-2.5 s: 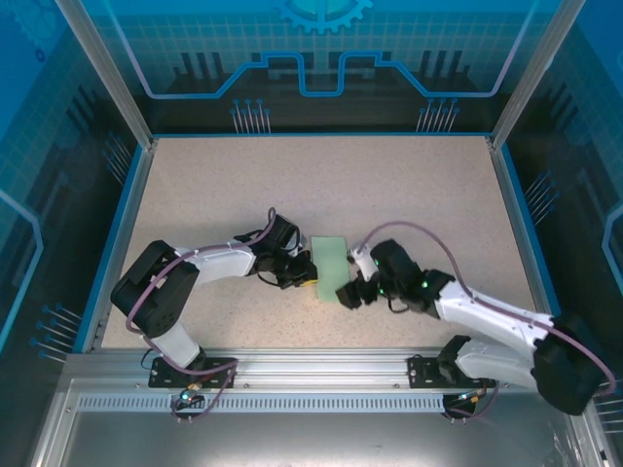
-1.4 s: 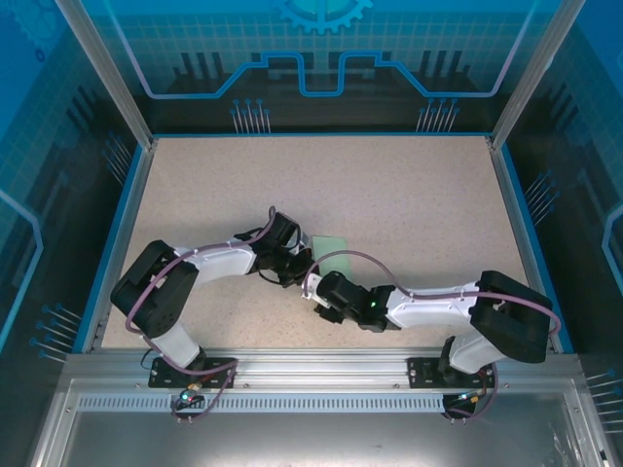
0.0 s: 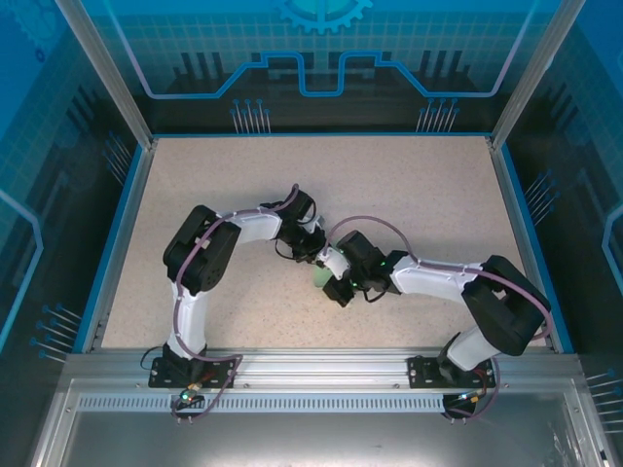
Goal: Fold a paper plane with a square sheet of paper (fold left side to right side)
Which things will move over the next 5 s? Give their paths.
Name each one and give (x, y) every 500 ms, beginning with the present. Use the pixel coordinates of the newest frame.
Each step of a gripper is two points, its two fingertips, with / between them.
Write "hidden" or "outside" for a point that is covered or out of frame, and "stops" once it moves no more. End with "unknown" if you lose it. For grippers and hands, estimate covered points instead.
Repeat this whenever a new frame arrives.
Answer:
robot's left gripper: (328, 261)/(330, 260) (329, 262)/(331, 261) (329, 262)/(331, 261) (329, 262)/(331, 261) (329, 262)/(332, 261) (322, 251)/(328, 249) (330, 277)/(333, 276) (329, 281)/(331, 281) stops
robot's right gripper: (326, 291)/(326, 291) (338, 281)/(338, 281) (343, 278)/(343, 278) (343, 278)/(343, 278) (343, 279)/(343, 279) (343, 279)/(343, 279) (343, 279)/(343, 279) (343, 279)/(343, 279) (343, 279)/(351, 276) (337, 291)/(342, 290) (337, 298)/(343, 298)

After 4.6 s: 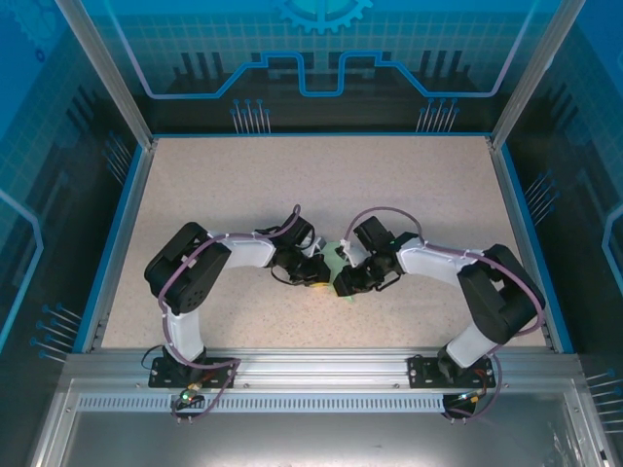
robot's left gripper: (327, 284)/(329, 284) (327, 284)/(329, 284) (327, 284)/(328, 284) (327, 284)/(329, 284) (327, 284)/(329, 284) (327, 284)/(330, 283) (336, 295)/(338, 295) (337, 295)/(339, 295) (331, 290)/(333, 290) (311, 274)/(312, 274) (295, 264)/(303, 263)
robot's right gripper: (336, 293)/(341, 292) (338, 299)/(343, 298) (340, 301)/(345, 300) (349, 312)/(353, 312) (345, 297)/(345, 297) (347, 301)/(347, 301) (347, 301)/(347, 301) (347, 301)/(347, 301) (347, 301)/(347, 301) (347, 302)/(347, 302) (347, 299)/(352, 299)

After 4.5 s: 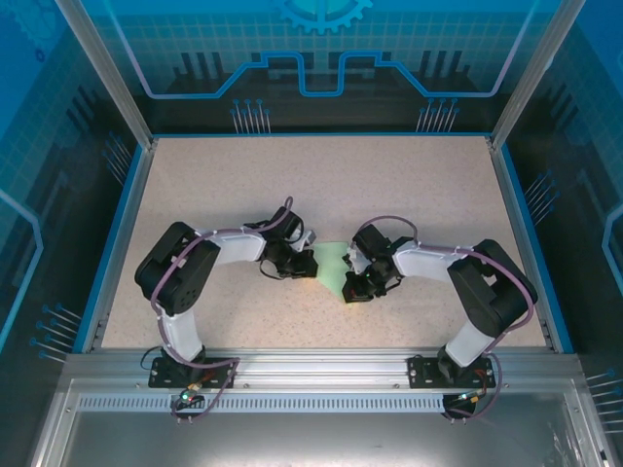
robot's left gripper: (313, 276)/(314, 276) (295, 264)/(302, 263) (307, 277)/(319, 272) (311, 284)/(324, 278) (313, 284)/(327, 277) (318, 280)/(332, 273) (321, 277)/(332, 272) (325, 275)/(333, 271) stops
robot's right gripper: (347, 302)/(347, 302) (347, 301)/(351, 301) (350, 289)/(361, 286) (345, 282)/(356, 278) (349, 277)/(349, 277) (350, 278)/(350, 278) (350, 278)/(350, 278) (357, 272)/(369, 271) (341, 294)/(354, 286) (341, 294)/(353, 285) (345, 290)/(350, 287)

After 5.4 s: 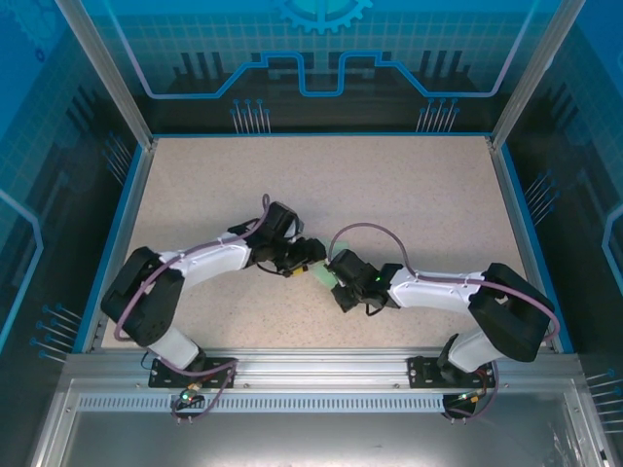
robot's left gripper: (307, 269)/(324, 260) (304, 266)/(315, 260) (321, 274)/(332, 268) (324, 275)/(335, 269) (326, 272)/(333, 268) (326, 273)/(333, 270) (322, 272)/(334, 266) (321, 275)/(330, 271) (322, 278)/(333, 273) stops
robot's right gripper: (342, 291)/(342, 290) (342, 296)/(342, 296) (341, 294)/(341, 294) (344, 296)/(344, 296) (343, 296)/(343, 296) (343, 295)/(343, 295) (343, 294)/(343, 294) (341, 292)/(341, 292) (341, 294)/(341, 294) (339, 294)/(342, 294) (346, 277)/(352, 280)

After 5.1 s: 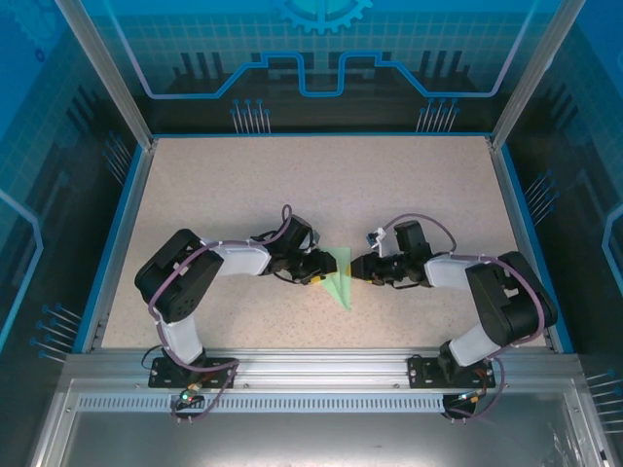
robot's left gripper: (324, 277)/(335, 272) (324, 277)/(335, 272) (324, 277)/(335, 272) (324, 277)/(335, 272) (324, 277)/(335, 272) (324, 277)/(335, 272) (324, 277)/(335, 272) (324, 277)/(335, 272) (323, 277)/(336, 272) (334, 262)/(339, 260) (341, 268)/(346, 266)

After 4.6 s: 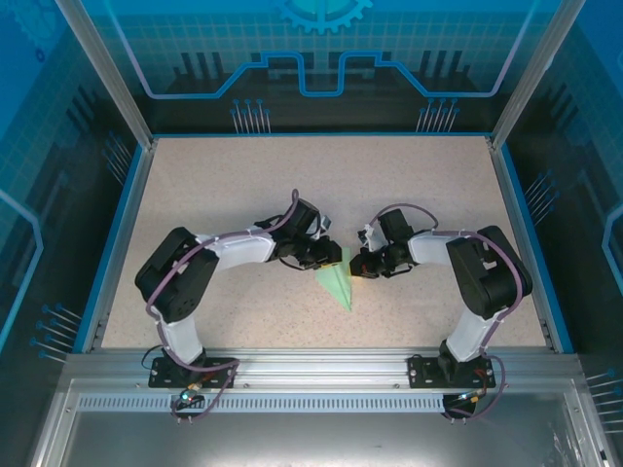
robot's right gripper: (350, 274)/(350, 274) (350, 274)/(350, 274) (350, 273)/(350, 273) (350, 262)/(355, 262) (337, 294)/(342, 294) (340, 299)/(345, 299) (340, 301)/(346, 301) (342, 303)/(347, 302) (343, 305)/(347, 305) (345, 309)/(349, 309) (349, 318)/(353, 317)

